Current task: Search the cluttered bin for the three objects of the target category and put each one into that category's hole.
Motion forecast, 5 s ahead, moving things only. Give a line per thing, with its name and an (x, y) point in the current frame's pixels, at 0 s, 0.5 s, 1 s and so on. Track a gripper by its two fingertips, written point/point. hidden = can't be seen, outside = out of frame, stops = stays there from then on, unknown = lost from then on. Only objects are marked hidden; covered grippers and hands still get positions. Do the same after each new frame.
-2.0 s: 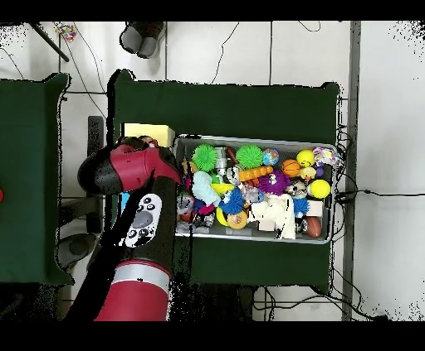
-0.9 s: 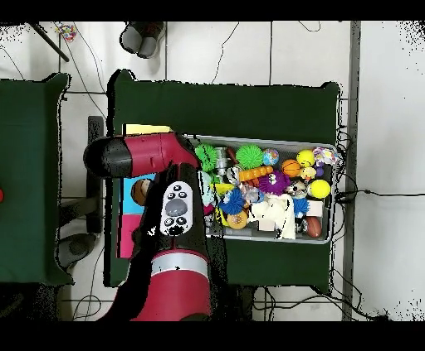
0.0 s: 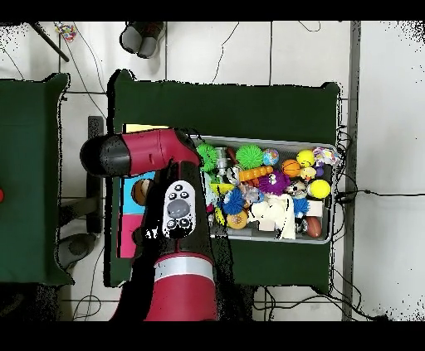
gripper: (146, 144)/(156, 145) (146, 144)/(155, 145) (146, 142)/(146, 142) (146, 142)/(146, 142) (147, 143)/(147, 143) (150, 139)/(150, 139) (151, 140)/(151, 140) (152, 142)/(152, 142) (148, 141)/(148, 141) (139, 142)/(139, 142) (134, 131)/(134, 131)

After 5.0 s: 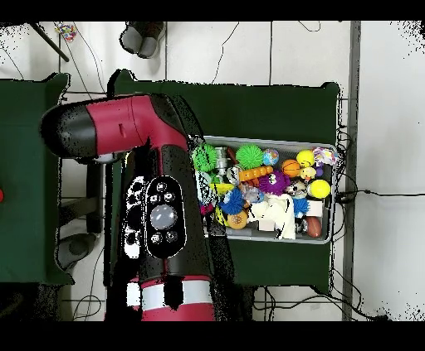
gripper: (134, 131)/(134, 131) (142, 125)/(142, 125) (149, 129)/(149, 129) (146, 146)/(146, 146) (139, 153)/(139, 153) (139, 152)/(139, 152) stops

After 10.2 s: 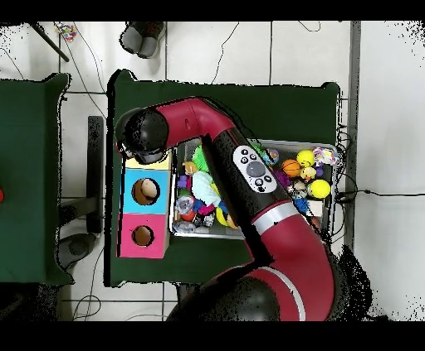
gripper: (139, 147)/(139, 147) (139, 147)/(139, 147) (140, 146)/(140, 146) (151, 143)/(151, 143) (151, 144)/(151, 144) (152, 144)/(152, 144) (153, 140)/(153, 140) (156, 125)/(156, 125) (152, 102)/(152, 102) (131, 99)/(131, 99) (91, 136)/(91, 136)

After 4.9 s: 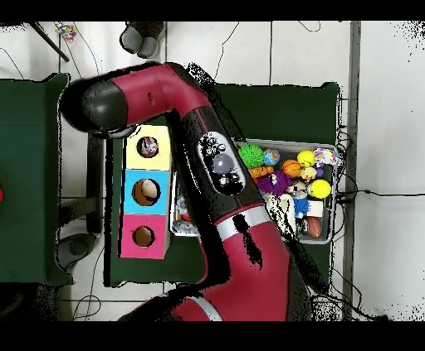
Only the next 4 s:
gripper: (119, 108)/(119, 108) (83, 147)/(83, 147) (87, 175)/(87, 175) (109, 176)/(109, 176) (131, 183)/(131, 183) (150, 191)/(150, 191) (172, 195)/(172, 195) (191, 195)/(191, 195) (191, 197)/(191, 197)

